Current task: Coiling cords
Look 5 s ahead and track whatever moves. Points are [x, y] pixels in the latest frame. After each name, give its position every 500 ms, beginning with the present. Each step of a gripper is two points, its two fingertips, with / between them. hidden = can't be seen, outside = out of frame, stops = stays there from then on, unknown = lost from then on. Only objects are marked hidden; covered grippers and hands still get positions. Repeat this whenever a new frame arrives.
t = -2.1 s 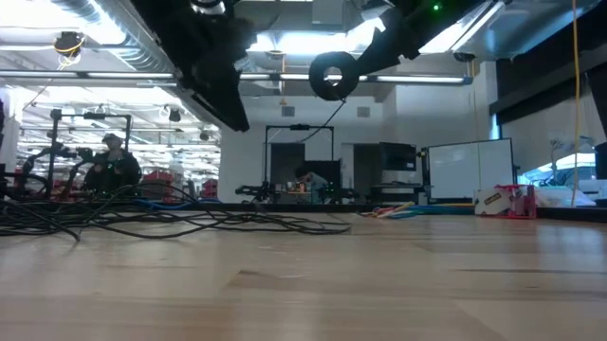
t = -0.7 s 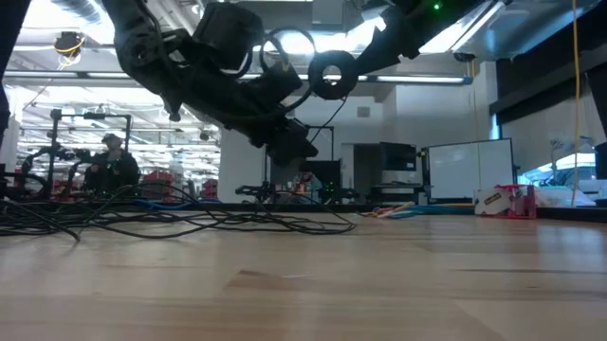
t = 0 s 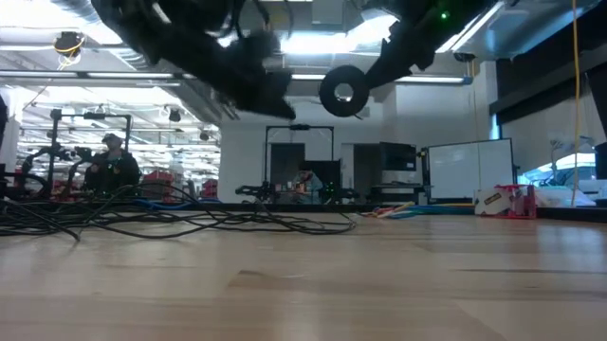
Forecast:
black spool: [344, 91] [337, 96] [322, 79] [307, 55] [305, 51] [308, 25] [318, 11] [333, 12] [348, 39] [348, 55] [323, 51]
robot's left gripper: [296, 115]/[297, 115] [314, 74]/[314, 74] [323, 58]/[323, 58] [331, 38]/[331, 38] [330, 38]/[331, 38] [329, 61]/[329, 61] [323, 81]/[324, 80] [322, 92]/[322, 92] [299, 93]/[299, 93] [303, 41]/[303, 41] [324, 19]/[324, 19]
robot's right gripper: [358, 92]/[358, 92] [352, 106]/[352, 106] [335, 79]/[335, 79] [319, 58]/[319, 58] [317, 56]/[317, 56] [315, 31]/[315, 31] [334, 10]/[334, 10] outside [352, 15]/[352, 15] [364, 76]/[364, 76] [336, 51]/[336, 51]

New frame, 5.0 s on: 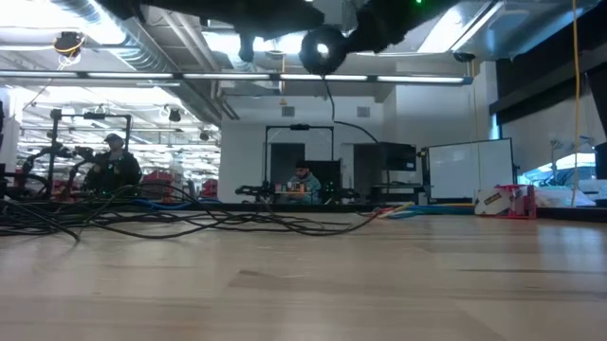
black spool: [323, 51] [313, 41] [309, 36] [312, 24] [320, 15] [328, 6] [342, 12] [355, 38] [348, 63] [339, 59] [337, 54]
robot's left gripper: [324, 19]/[324, 19] [342, 3]/[342, 3] [343, 52]/[343, 52] [319, 98]/[319, 98] [314, 103]/[314, 103] [314, 103]/[314, 103] [303, 105]/[303, 105] [305, 54]/[305, 54] [319, 1]/[319, 1] [318, 33]/[318, 33] [304, 138]/[313, 136]
robot's right gripper: [336, 51]/[336, 51] [326, 48]/[327, 48] [322, 34]/[322, 34] [325, 19]/[325, 19] [334, 16]/[334, 15] outside [355, 7]/[355, 7] [369, 36]/[369, 36] [363, 65]/[363, 65] [351, 59]/[351, 58] [351, 51]/[351, 51]

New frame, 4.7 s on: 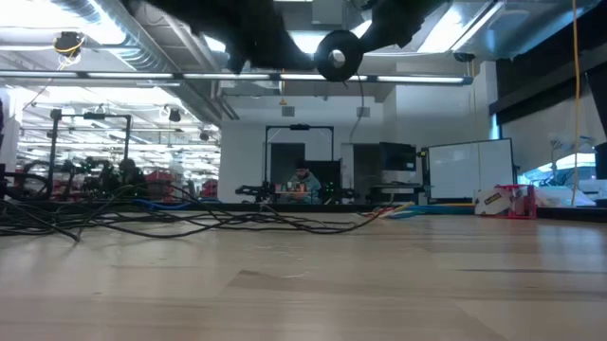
black spool: [339, 56] [336, 52] [336, 55] [336, 57] [337, 60] [332, 68] [327, 76] [308, 45] [308, 38] [320, 9] [323, 1]
robot's left gripper: [311, 75]/[312, 75] [322, 149]/[334, 148] [332, 148]/[344, 149] [331, 163]/[331, 163] [305, 143]/[305, 143] [298, 79]/[298, 79] [319, 39]/[319, 39] [337, 44]/[337, 44] [323, 99]/[324, 99] [318, 113]/[318, 112] [325, 107]/[326, 107]
robot's right gripper: [352, 54]/[352, 54] [349, 50]/[349, 50] [348, 50]/[348, 50] [348, 50]/[348, 50] [349, 60]/[349, 60] [367, 95]/[367, 95] [347, 80]/[347, 80] [318, 49]/[318, 49] [321, 37]/[322, 37] [335, 1]/[335, 1] outside

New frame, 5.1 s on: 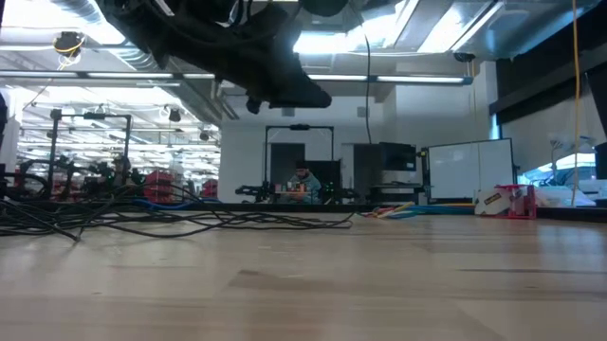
black spool: [323, 1] [323, 1] [323, 1] [338, 11] [377, 73] [377, 75] [365, 51] [378, 81] [337, 39] [324, 12] [355, 32]
robot's left gripper: [328, 107]/[330, 105] [364, 114]/[374, 108] [368, 126]/[371, 125] [324, 147]/[325, 148] [317, 82]/[317, 82] [328, 41]/[328, 40] [299, 97]/[300, 97] [320, 25]/[320, 24] outside [341, 81]/[342, 81] [327, 101]/[328, 101]
robot's right gripper: outside outside outside [353, 14]/[353, 15] [388, 71]/[388, 71] [388, 71]/[388, 71] [376, 49]/[376, 49] [389, 77]/[389, 77] [345, 33]/[345, 33] [340, 6]/[340, 6] [366, 14]/[366, 14]

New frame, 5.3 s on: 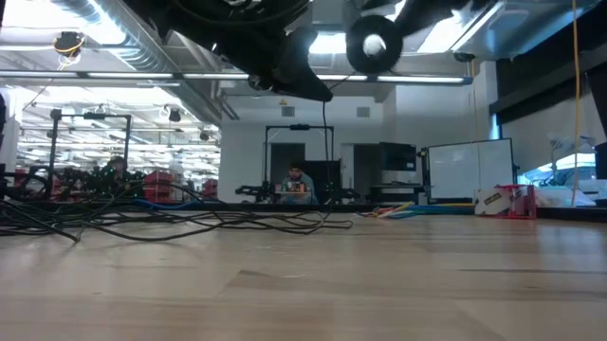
black spool: [374, 45] [377, 95] [370, 110] [367, 109] [366, 109] [367, 110] [372, 116] [377, 121] [356, 103] [329, 78] hidden
robot's left gripper: [328, 101]/[328, 101] [333, 91]/[333, 91] [346, 74]/[346, 73] [324, 157]/[332, 159] [343, 190]/[351, 192] [357, 201]/[365, 204] [345, 203]/[346, 204] [326, 148]/[327, 148] [334, 80]/[335, 80] [351, 45]/[351, 45] [350, 40]/[350, 40]
robot's right gripper: [387, 44]/[387, 44] [389, 93]/[389, 92] [378, 101]/[378, 101] [378, 101]/[378, 101] [377, 102]/[377, 102] [377, 102]/[377, 102] [378, 103]/[378, 102] [385, 111]/[385, 111] [387, 117]/[387, 116] [347, 88]/[347, 88] [322, 21]/[322, 21]

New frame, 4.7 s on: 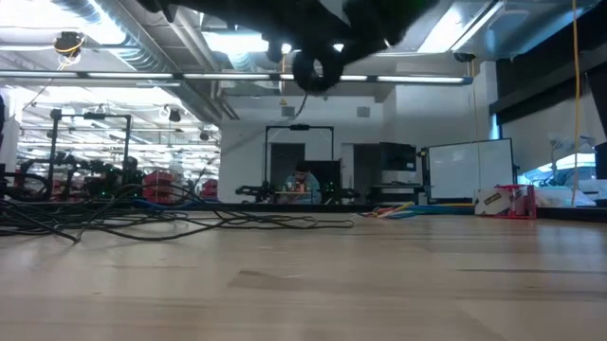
black spool: [318, 68] hidden hidden hidden [344, 21] [343, 24] [344, 26] [344, 27] [344, 27] [344, 27] [343, 39]
robot's left gripper: [353, 39]/[353, 38] [342, 62]/[342, 62] [344, 56]/[344, 56] [341, 57]/[347, 57] [318, 31]/[323, 30] [304, 83]/[311, 82] [297, 70]/[304, 73] [331, 83]/[337, 80] [348, 98]/[354, 96] [350, 105]/[350, 105] [320, 131]/[320, 131]
robot's right gripper: [332, 66]/[333, 66] outside outside outside [352, 16]/[352, 16] [354, 20]/[354, 20] [356, 23]/[356, 23] [355, 23]/[355, 23] [354, 23]/[354, 23] [354, 23]/[354, 23] [354, 35]/[354, 35]

